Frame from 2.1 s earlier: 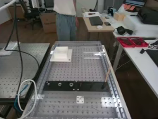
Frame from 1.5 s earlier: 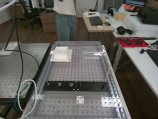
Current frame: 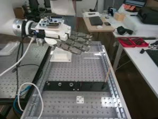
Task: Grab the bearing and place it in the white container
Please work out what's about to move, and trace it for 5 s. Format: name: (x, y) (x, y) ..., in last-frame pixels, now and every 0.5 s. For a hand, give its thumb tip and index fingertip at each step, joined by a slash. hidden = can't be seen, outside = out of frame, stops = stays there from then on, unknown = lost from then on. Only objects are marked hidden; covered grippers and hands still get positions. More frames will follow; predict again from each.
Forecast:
five-fingered robot hand: (73, 34)/(92, 36) (69, 47)/(86, 49) (68, 57)/(82, 58) (66, 67)/(77, 67) (66, 74)/(75, 73) (67, 77)/(75, 76) (68, 80)/(75, 80) (69, 83)/(75, 82) (69, 85)/(75, 84) stops
human hand (black glove) on the left: outside (76, 3)/(80, 4) (76, 7)/(81, 7) (77, 11)/(81, 11) (77, 14)/(81, 14) (77, 15)/(81, 16) (77, 17)/(81, 17) (77, 18)/(80, 17) stops
human hand (bare) on the right: (76, 27)/(76, 30) (72, 31)/(74, 34) (70, 33)/(72, 36) (69, 35)/(71, 37) (68, 35)/(70, 38) stops

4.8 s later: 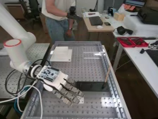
five-fingered robot hand: (69, 85)/(75, 84) (69, 85)/(75, 84) (69, 85)/(75, 84) (70, 85)/(75, 84) (70, 85)/(75, 84) (70, 85)/(75, 83) (70, 78)/(75, 76) (69, 66)/(74, 64) (69, 54)/(74, 53) (67, 44)/(71, 43) (63, 40)/(67, 38)
human hand (black glove) on the left: (77, 18)/(81, 18) (77, 19)/(80, 19) (77, 19)/(80, 19) (77, 19)/(80, 19) (77, 19)/(80, 19) (77, 19)/(81, 19) (76, 16)/(80, 16) (75, 11)/(79, 11) (75, 5)/(78, 6) (72, 4)/(75, 4) (69, 4)/(72, 5)
human hand (bare) on the right: (67, 36)/(69, 38) (67, 36)/(69, 38) (67, 36)/(69, 38) (67, 36)/(69, 38) (67, 36)/(69, 38) (67, 36)/(69, 38) (67, 34)/(69, 36) (68, 31)/(69, 34) (69, 29)/(70, 31) (68, 26)/(69, 28) (68, 26)/(69, 28)

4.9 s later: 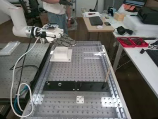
five-fingered robot hand: (63, 40)/(68, 38) (61, 40)/(65, 39) (62, 44)/(66, 43) (62, 48)/(67, 47) (61, 46)/(68, 45) (61, 36)/(72, 36) (64, 30)/(76, 30) (66, 29)/(79, 30) (67, 27)/(80, 29) (65, 21)/(78, 22) (65, 14)/(80, 17)
human hand (black glove) on the left: (69, 4)/(72, 4) (70, 5)/(73, 6) (71, 8)/(74, 9) (71, 9)/(74, 9) (70, 8)/(74, 8) outside outside outside outside outside outside
human hand (bare) on the right: (68, 26)/(69, 28) (67, 25)/(68, 28) (68, 25)/(69, 27) (68, 25)/(69, 27) (71, 24)/(73, 26) (87, 18)/(91, 18) (91, 21)/(95, 20) (92, 22)/(96, 19) (82, 21)/(86, 21) outside outside

